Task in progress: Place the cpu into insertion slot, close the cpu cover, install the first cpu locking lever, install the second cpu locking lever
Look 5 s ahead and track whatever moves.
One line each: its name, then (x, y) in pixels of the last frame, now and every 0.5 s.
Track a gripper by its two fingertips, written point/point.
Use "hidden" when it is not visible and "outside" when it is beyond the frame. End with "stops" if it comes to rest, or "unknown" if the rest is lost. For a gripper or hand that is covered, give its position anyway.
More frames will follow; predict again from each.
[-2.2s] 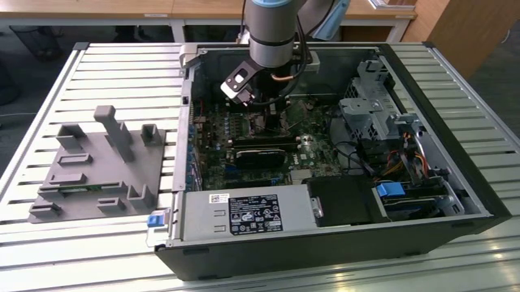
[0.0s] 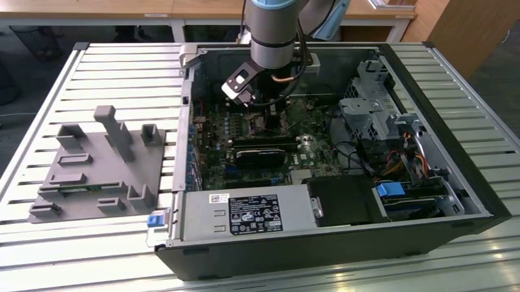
gripper: (270, 134)/(268, 120) (270, 135)/(268, 118) (270, 134)/(268, 118) (270, 134)/(268, 117) (270, 133)/(268, 116) (270, 130)/(268, 113) (270, 129)/(268, 113) (270, 127)/(269, 118) (269, 124)/(269, 121) stops

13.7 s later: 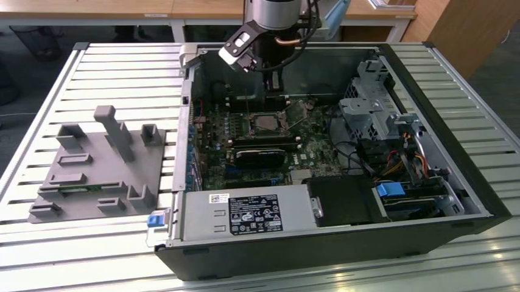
gripper: (271, 105)/(271, 105) (271, 104)/(271, 103) (271, 102)/(271, 102) (271, 100)/(271, 99) (271, 98)/(271, 97) (272, 96)/(272, 96) (272, 96)/(272, 95) (274, 96)/(274, 95) (278, 96)/(278, 95) stops

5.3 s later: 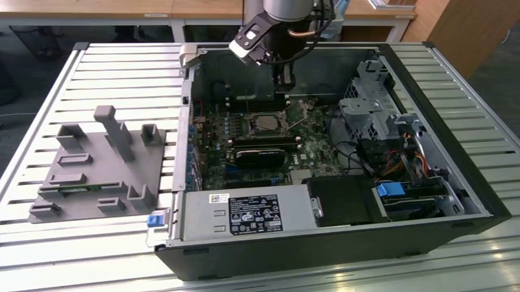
gripper: (280, 102)/(280, 101) (283, 102)/(283, 101) (288, 103)/(288, 102) (293, 103)/(293, 103) (297, 104)/(296, 103) (299, 105)/(299, 104) (300, 104)/(300, 104) (302, 105)/(301, 104) (304, 105)/(304, 105) stops

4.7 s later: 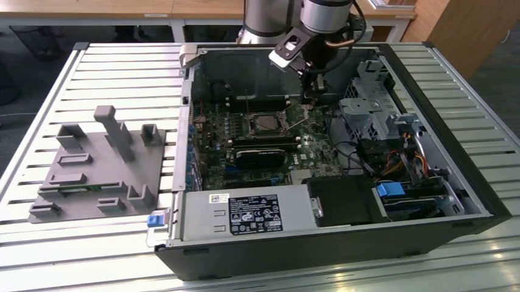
gripper: (306, 106)/(306, 105) (308, 105)/(307, 104) (309, 105)/(309, 104) (310, 105)/(310, 105) (312, 106)/(312, 105) (314, 106)/(314, 105) (315, 107)/(315, 106) (315, 108)/(315, 107) stops

